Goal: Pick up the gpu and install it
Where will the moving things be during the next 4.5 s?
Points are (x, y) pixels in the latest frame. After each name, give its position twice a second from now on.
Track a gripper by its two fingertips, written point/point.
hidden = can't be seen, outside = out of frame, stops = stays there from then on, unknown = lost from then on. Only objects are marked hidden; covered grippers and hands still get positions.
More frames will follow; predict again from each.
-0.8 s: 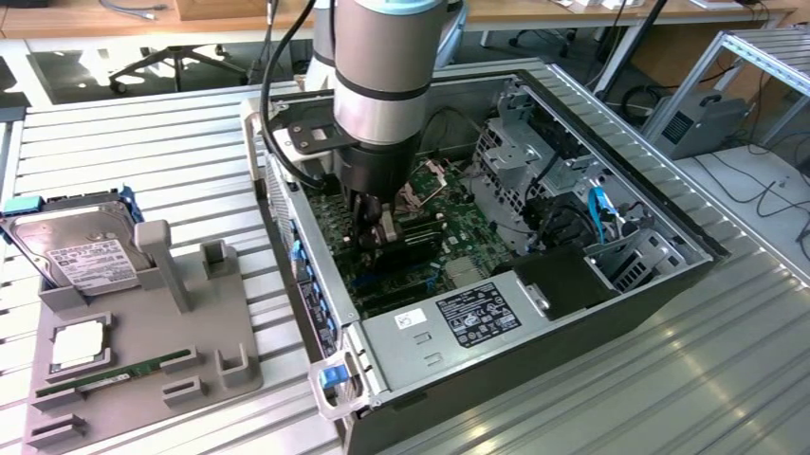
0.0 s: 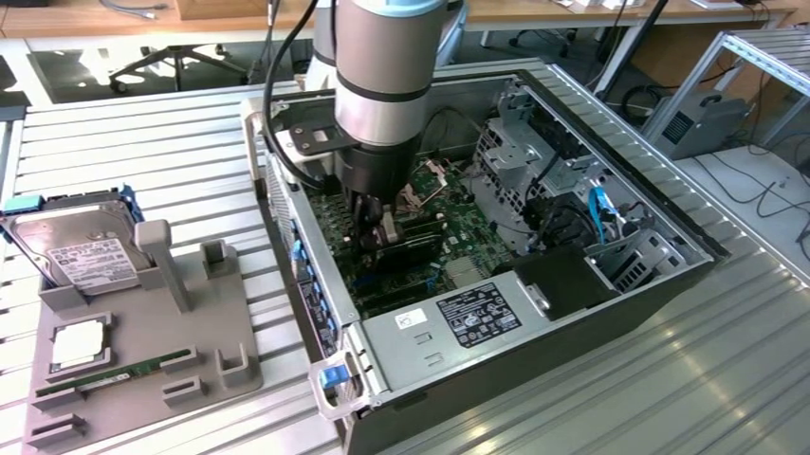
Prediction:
gripper: (364, 253)/(364, 253) (365, 251)/(365, 251) (366, 240)/(366, 241) (378, 237)/(379, 237) (400, 231)/(400, 232) (417, 227)/(418, 227) (431, 223)/(431, 223) stops

